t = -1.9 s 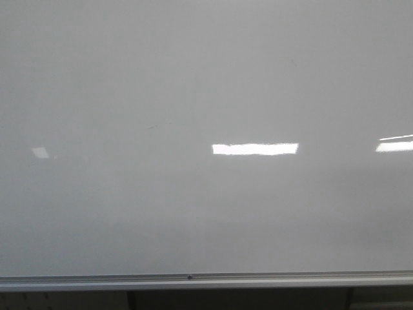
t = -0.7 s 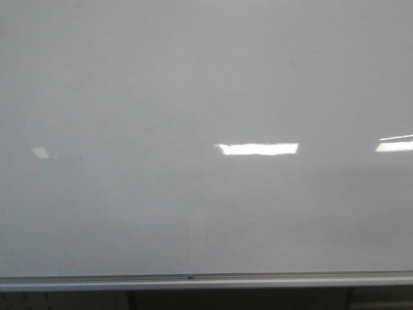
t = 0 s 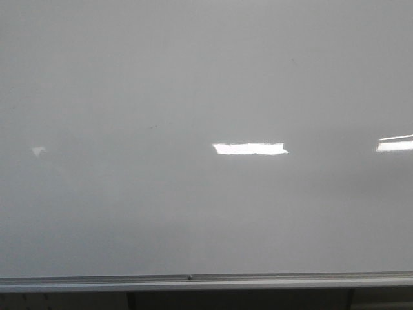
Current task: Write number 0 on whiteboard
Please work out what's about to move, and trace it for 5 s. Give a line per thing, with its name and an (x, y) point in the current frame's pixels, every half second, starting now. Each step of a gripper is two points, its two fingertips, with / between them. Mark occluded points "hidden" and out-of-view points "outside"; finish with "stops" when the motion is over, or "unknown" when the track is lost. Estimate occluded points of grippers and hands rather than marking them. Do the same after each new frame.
black-tipped marker wrapped in tape: hidden hidden hidden hidden hidden hidden hidden hidden hidden (110, 88) (137, 100)
robot's left gripper: outside outside outside outside outside outside outside outside outside (85, 141)/(89, 143) (140, 191)/(141, 198)

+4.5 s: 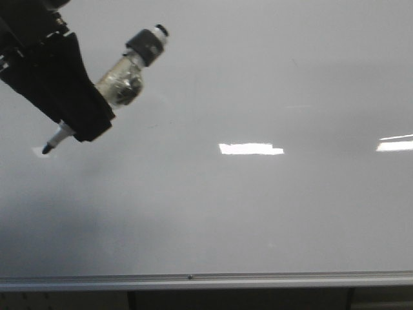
black-tipped marker wrapped in tape: (110, 88) (138, 100) (167, 113) (190, 123) (190, 123) (241, 100) (292, 77) (332, 38) (312, 6) (301, 6) (291, 7)
robot's left gripper: (88, 144)/(92, 146) (140, 192)/(141, 198) (142, 193)/(144, 199) (142, 193)/(144, 199) (142, 192)/(144, 199) (143, 178)/(151, 215) (143, 178)/(151, 215) (147, 192)/(147, 194) stops
robot's right gripper: outside outside outside/(321, 31) (239, 28)/(261, 68) (244, 40)/(255, 58) (245, 39)/(255, 58) (354, 110)/(365, 117) outside outside outside outside

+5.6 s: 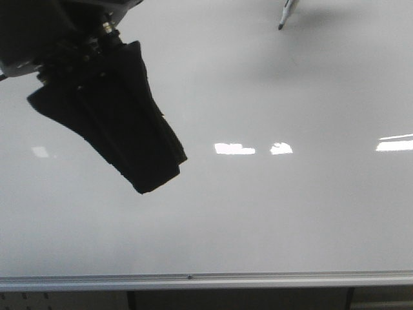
black-tipped marker wrapped in tape: (288, 9) (310, 14) (323, 16) (313, 7) (286, 6) hidden hidden (299, 39) (269, 36) (261, 38) hidden
robot's left gripper: (147, 193)/(147, 193) (147, 193)/(147, 193) (147, 193)/(147, 193) (147, 193)/(147, 193) (147, 193)/(147, 193) (147, 193)/(147, 193) (158, 176)/(165, 191) (225, 93)/(263, 104) (259, 81)/(285, 79) (259, 83)/(267, 83) (160, 92)/(164, 94)

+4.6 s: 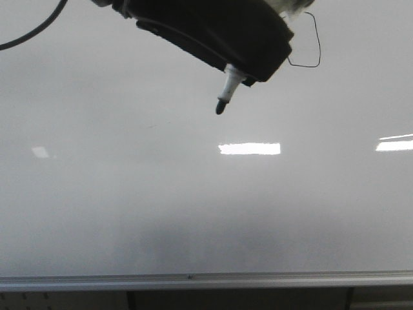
robot's left gripper: (253, 90)/(260, 91) (110, 94)/(115, 95) outside outside outside outside outside outside outside outside outside

